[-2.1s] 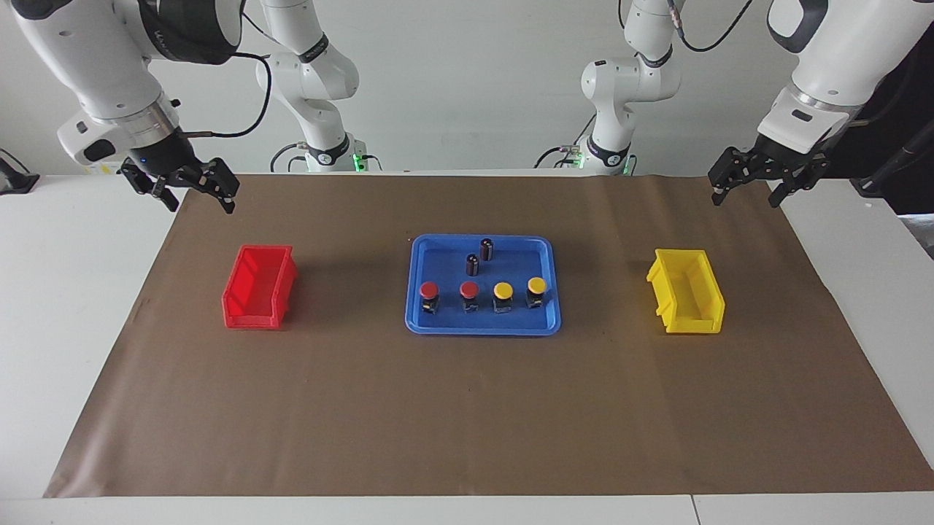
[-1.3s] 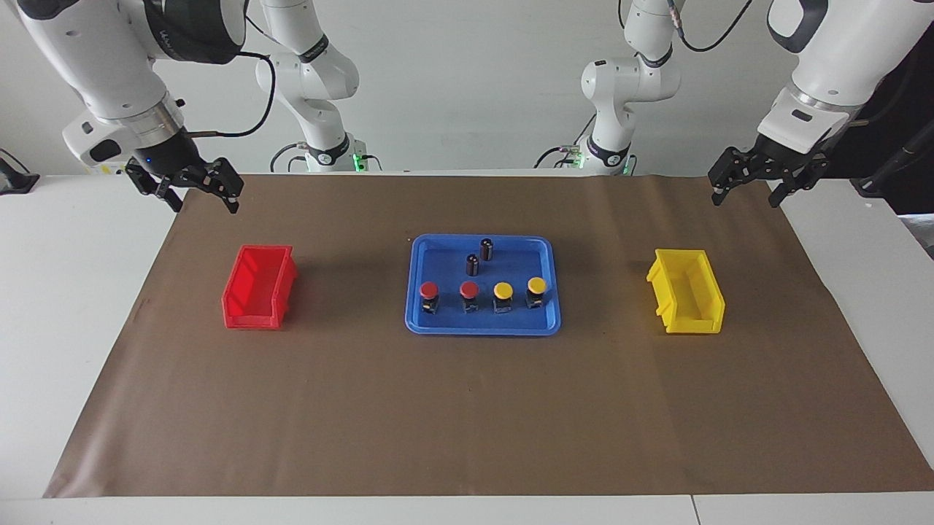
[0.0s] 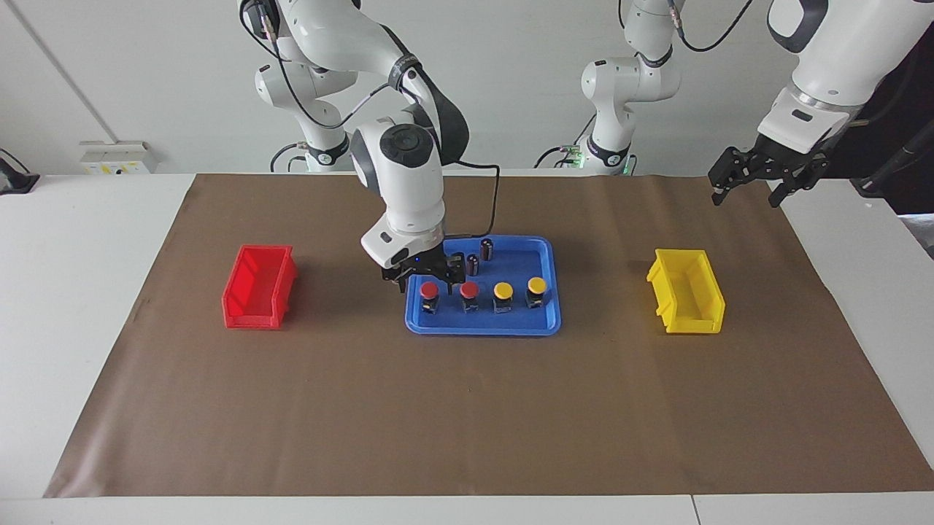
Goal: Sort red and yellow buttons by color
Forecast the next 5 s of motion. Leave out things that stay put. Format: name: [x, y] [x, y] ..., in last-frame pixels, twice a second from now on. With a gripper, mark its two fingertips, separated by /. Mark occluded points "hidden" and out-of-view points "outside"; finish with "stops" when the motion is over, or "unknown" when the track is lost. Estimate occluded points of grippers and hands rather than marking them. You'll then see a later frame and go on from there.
red button: [429, 296] [429, 296] [429, 296] [430, 296] [351, 287] [246, 276] [262, 276] stops
yellow button: [536, 293] [536, 293] [536, 293] [536, 293] [536, 293] [536, 293] [536, 293] [536, 293] [558, 279] [643, 271] [710, 271]
robot's left gripper: [719, 202]/[772, 203] [719, 202]/[772, 203] [713, 201]/[767, 203] [705, 210]/[755, 207] [572, 256]/[612, 252] [525, 293]/[557, 289] [523, 294]/[554, 290] [522, 293]/[550, 288] [537, 291]/[553, 286] [657, 264]/[676, 262] [707, 269]/[725, 268]
robot's right gripper: [405, 293]/[447, 295] [413, 298]/[447, 300] [411, 296]/[442, 298] [422, 294]/[440, 296] [366, 280]/[386, 280] [230, 272]/[251, 269] [249, 273]/[268, 270] [252, 276]/[270, 273] [248, 276]/[275, 272] [241, 262]/[288, 257] [435, 266]/[479, 268]

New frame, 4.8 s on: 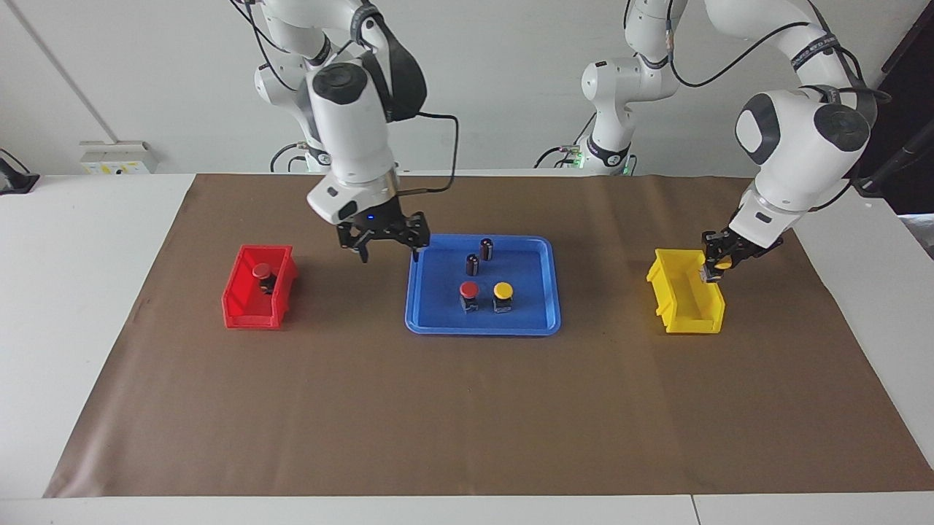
red button: [468, 296] [468, 296] [468, 296] [468, 296] [448, 295] [353, 291] [236, 290] [248, 293] [254, 298] stops
yellow button: [715, 270] [703, 272] [686, 277] stops
yellow button: [502, 298] [502, 298] [502, 298] [502, 298] [502, 298] [502, 298] [502, 298] [502, 298] [502, 298] [502, 298] [559, 280]
robot's left gripper: [711, 266]/[730, 265] [699, 269]/[717, 268] [680, 276]/[697, 276] [674, 275]/[694, 275] [680, 276]/[711, 276] [696, 257]/[745, 256] [529, 291]/[572, 285] [491, 297]/[530, 291] [485, 296]/[523, 290] [488, 298]/[512, 294] [548, 281]/[567, 277]
robot's right gripper: [373, 261]/[420, 261] [446, 285]/[484, 288] [450, 294]/[484, 295] [452, 294]/[483, 296] [455, 292]/[473, 292] [280, 276]/[303, 274] [223, 288]/[244, 284] [235, 290]/[254, 286] [242, 294]/[261, 290] [229, 292]/[268, 284] [190, 251]/[242, 243]

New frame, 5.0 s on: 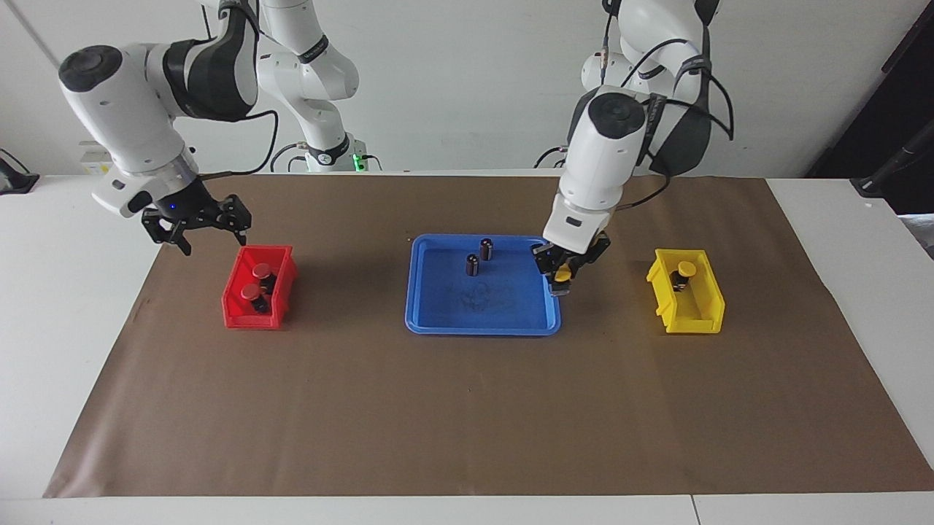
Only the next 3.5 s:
yellow button: [560, 280] [642, 284] [694, 287] [692, 290] [692, 295] stops
robot's left gripper: [552, 280]/[570, 276] [695, 275]/[714, 275] [686, 285]/[702, 284] [689, 292]/[705, 291] [687, 300]/[703, 299] [687, 302]/[704, 301] [687, 301]/[713, 300] [708, 277]/[757, 280]
robot's right gripper: [189, 249]/[241, 241] [150, 183]/[205, 182] [156, 191]/[208, 194] [166, 202]/[216, 204] stops

